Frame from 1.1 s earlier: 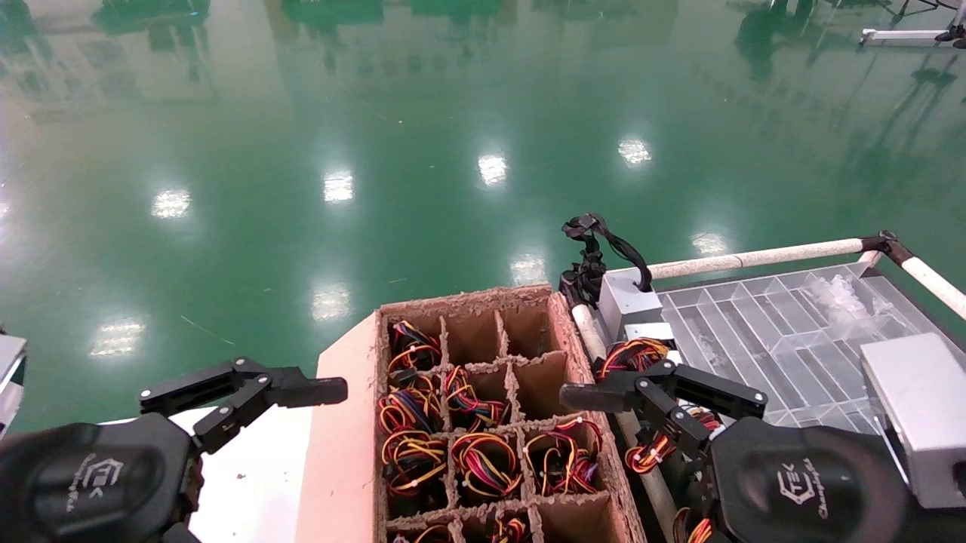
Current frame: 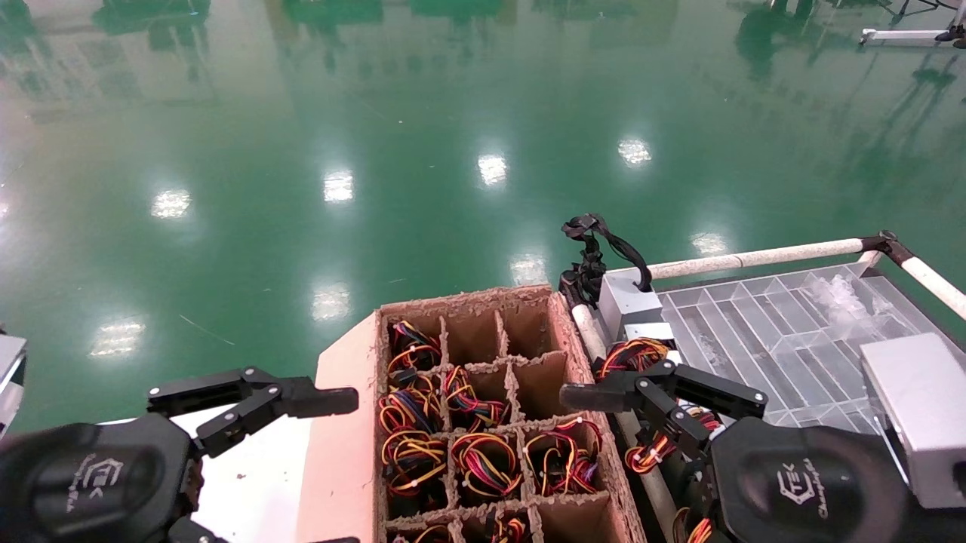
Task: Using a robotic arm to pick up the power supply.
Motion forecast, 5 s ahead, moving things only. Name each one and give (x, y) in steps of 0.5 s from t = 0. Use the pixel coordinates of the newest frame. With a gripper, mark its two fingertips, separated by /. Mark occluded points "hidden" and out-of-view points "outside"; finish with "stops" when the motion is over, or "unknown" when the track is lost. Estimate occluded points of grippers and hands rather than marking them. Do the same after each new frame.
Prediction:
grey power supply with colored wires: (563, 469) (563, 469) (563, 469) (563, 469) (563, 469) (565, 468) (555, 422) (545, 377) (572, 321) (654, 250) (731, 192)
robot's left gripper: outside/(350, 397) (365, 509)/(365, 420) (373, 474)/(372, 447) (373, 465)/(373, 456) (373, 465)/(373, 456) (373, 465)/(373, 456) (373, 465)/(373, 456) (373, 466)/(373, 455) (371, 486)/(370, 437) (358, 527)/(359, 408) outside/(346, 392)
robot's right gripper: outside/(570, 432) outside/(578, 433) outside/(593, 470) outside/(587, 463) (584, 512)/(582, 457) (581, 496)/(581, 473) (576, 469)/(576, 463) (558, 357)/(558, 352) (584, 177)/(585, 171) (677, 101)/(678, 96) (772, 83)/(774, 78)

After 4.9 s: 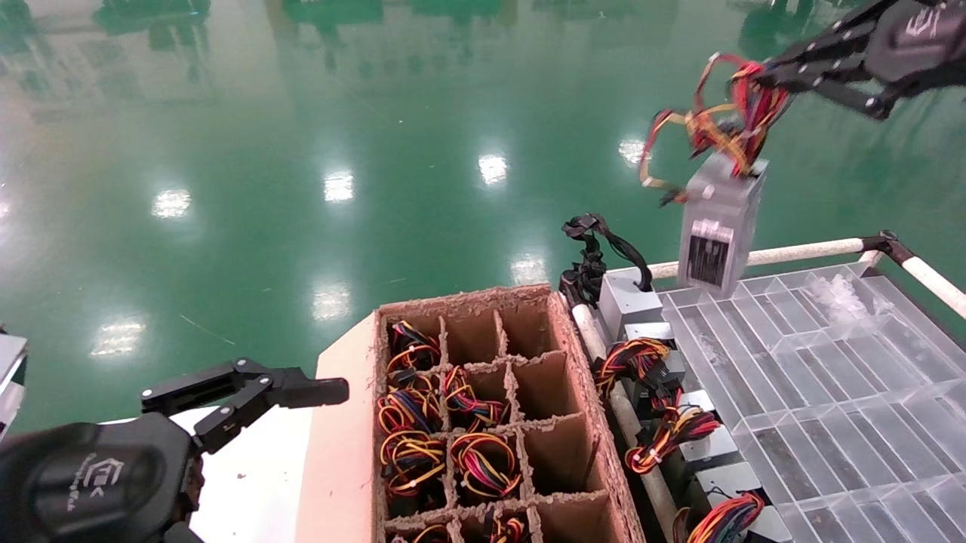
grey power supply with colored wires: (720, 193) (774, 189) (720, 232) (675, 265) (658, 264) (666, 278) (670, 285) (673, 288) stops
robot's right gripper: (756, 89)/(758, 84) (798, 102)/(799, 97) (747, 158)/(747, 154) (690, 190)/(690, 186) (670, 200)/(671, 197) (678, 213)/(679, 210) (690, 229)/(692, 226) (692, 241)/(694, 238) (692, 237)/(698, 228) (698, 229)/(717, 201) (651, 251)/(681, 209)

